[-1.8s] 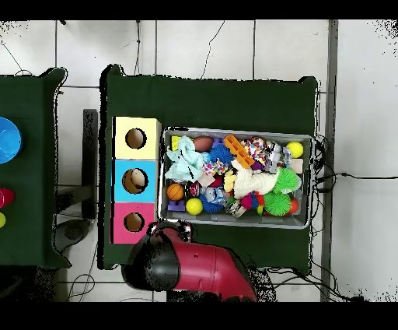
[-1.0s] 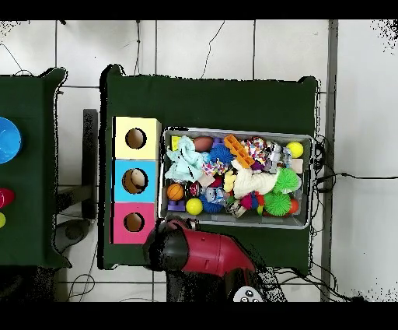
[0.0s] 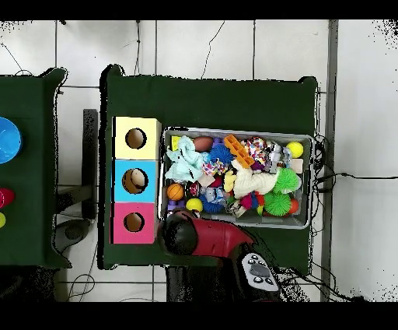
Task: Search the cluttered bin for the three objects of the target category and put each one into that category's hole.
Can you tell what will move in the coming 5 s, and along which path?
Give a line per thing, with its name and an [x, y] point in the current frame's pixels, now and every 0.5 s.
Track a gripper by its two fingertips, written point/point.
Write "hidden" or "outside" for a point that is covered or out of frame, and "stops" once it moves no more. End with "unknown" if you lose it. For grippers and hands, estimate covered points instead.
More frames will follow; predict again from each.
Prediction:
gripper: [178, 212]/[190, 212] [183, 210]/[195, 209] [189, 203]/[201, 202] [191, 198]/[203, 198] [190, 197]/[202, 196] [192, 193]/[204, 192] [195, 192]/[207, 192] [210, 188]/[222, 188] [214, 186]/[226, 186] [203, 183]/[215, 183] [193, 181]/[205, 181]

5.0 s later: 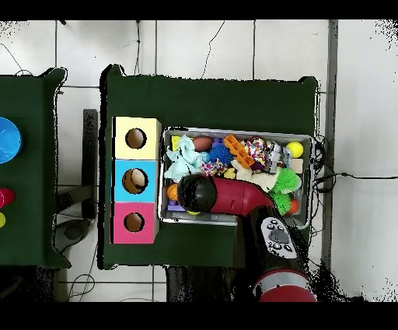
gripper: [193, 181]/[205, 181] [194, 178]/[206, 178] [195, 176]/[207, 176] [198, 172]/[210, 172] [208, 157]/[220, 158] [214, 149]/[226, 149] [212, 153]/[224, 154] [206, 170]/[219, 170] [205, 173]/[217, 174] stops

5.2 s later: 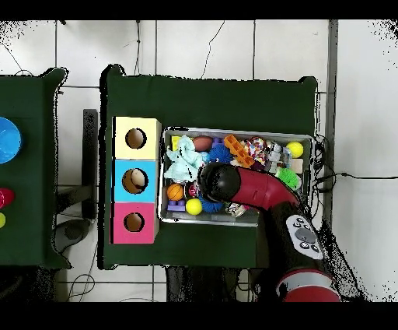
gripper: [208, 173]/[220, 173] [209, 168]/[220, 169] [209, 169]/[220, 169] [204, 169]/[216, 169] [192, 167]/[203, 167] [196, 169]/[196, 169] [197, 171]/[197, 171] [195, 169]/[195, 169] [196, 165]/[196, 165] [207, 167]/[207, 167] [218, 169]/[218, 169]

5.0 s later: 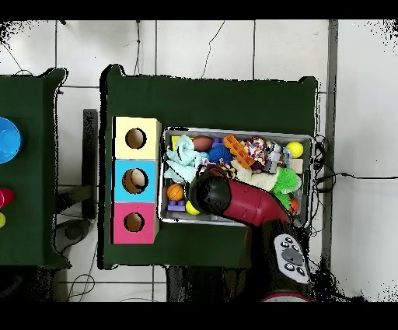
gripper: [216, 169]/[216, 169] [218, 168]/[218, 168] [215, 167]/[215, 167] [213, 167]/[213, 167] [207, 165]/[219, 166] [207, 164]/[219, 166] [207, 162]/[219, 164] [210, 153]/[222, 155] [211, 146]/[224, 148] [213, 147]/[225, 149] [211, 156]/[224, 158]

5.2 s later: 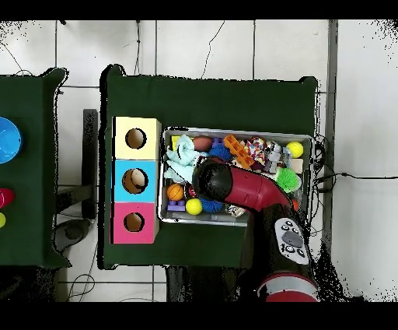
gripper: [210, 161]/[222, 163] [205, 170]/[217, 171] [205, 172]/[216, 173] [205, 170]/[217, 172] [205, 169]/[217, 170] [207, 163]/[218, 165] [210, 151]/[222, 152] [209, 151]/[221, 152] [207, 156]/[218, 157] [212, 159]/[223, 160] [217, 163]/[229, 164]

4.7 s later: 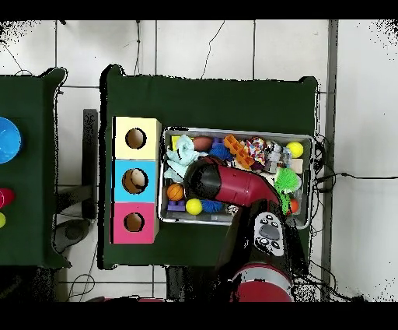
gripper: [213, 160]/[224, 161] [218, 164]/[230, 165] [216, 173]/[228, 174] [215, 179]/[227, 180] [216, 178]/[227, 179] [214, 171]/[226, 172] [206, 169]/[218, 170] [206, 170]/[217, 171] [207, 169]/[218, 171] [209, 169]/[215, 170] [210, 170]/[211, 170]

